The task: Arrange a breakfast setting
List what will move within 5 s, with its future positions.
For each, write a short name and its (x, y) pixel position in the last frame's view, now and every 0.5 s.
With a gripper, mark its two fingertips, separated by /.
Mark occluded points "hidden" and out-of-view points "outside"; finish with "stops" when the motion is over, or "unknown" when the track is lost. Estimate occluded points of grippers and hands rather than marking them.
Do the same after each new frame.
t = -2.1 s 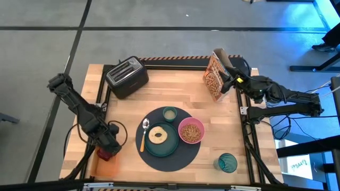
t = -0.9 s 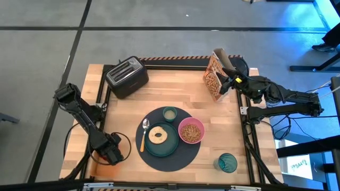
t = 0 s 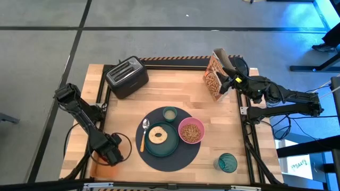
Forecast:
red apple: (105, 155) hidden hidden hidden (182, 94) (186, 92) (186, 87) (187, 82) (187, 81) (185, 81) (180, 81)
robot's left gripper: (102, 149)/(109, 158) (105, 139)/(113, 150) (139, 107)/(143, 120) (170, 89)/(171, 104) (180, 87)/(179, 103) (184, 84)/(183, 100) (171, 74)/(175, 93) (177, 69)/(181, 82) (187, 75)/(189, 83) (188, 76)/(189, 78) (181, 77)/(181, 78)
robot's right gripper: (217, 72)/(223, 68) (216, 70)/(221, 66) (198, 86)/(198, 81) (187, 96)/(184, 89) (191, 99)/(184, 91) (188, 97)/(185, 91) (189, 92)/(188, 85) (186, 87)/(189, 78) (186, 87)/(189, 78) (186, 88)/(189, 79) (186, 86)/(191, 76)

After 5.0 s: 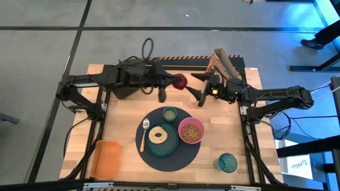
red apple: (180, 81) (170, 123) (166, 138) (166, 141) (166, 143) stops
tall teal ribbed glass: (226, 163) (226, 163) (226, 163) (226, 163) (226, 163) (226, 163) (226, 163) (226, 163) (226, 162) (226, 152) (226, 134)
robot's left gripper: (180, 78)/(180, 79) (173, 121)/(173, 121) (168, 137)/(168, 138) (169, 145)/(169, 145) (170, 140)/(169, 143) (171, 120)/(170, 128) (175, 94)/(175, 101) (174, 84)/(175, 90) (173, 86)/(175, 92) stops
robot's right gripper: (186, 87)/(191, 75) (192, 82)/(199, 70) (194, 86)/(200, 75) (194, 90)/(199, 79) (199, 92)/(203, 82) (209, 107)/(214, 99) (224, 138)/(227, 131) (229, 154)/(233, 146) (228, 156)/(232, 148) (231, 149)/(231, 148) (232, 125)/(232, 125)

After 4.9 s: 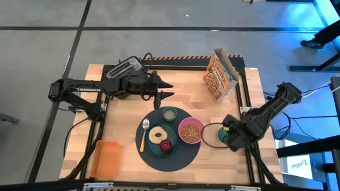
tall teal ribbed glass: (226, 136) (228, 129) stops
robot's left gripper: (173, 87)/(174, 93) (173, 89)/(174, 96) (172, 87)/(173, 93) (168, 79)/(169, 85) (159, 67)/(161, 74) (147, 87)/(147, 87) (144, 104)/(144, 104) (136, 105)/(136, 105) (135, 105)/(135, 105) (137, 110)/(137, 110) (137, 111)/(137, 111)
robot's right gripper: (231, 129)/(231, 128) (233, 123)/(234, 123) (232, 123)/(235, 121) (227, 119)/(233, 114) (207, 102)/(207, 99) (225, 84)/(225, 84) (221, 93)/(221, 93) (226, 100)/(226, 100) (218, 109)/(218, 109) (214, 111)/(214, 111) (214, 112)/(214, 112)

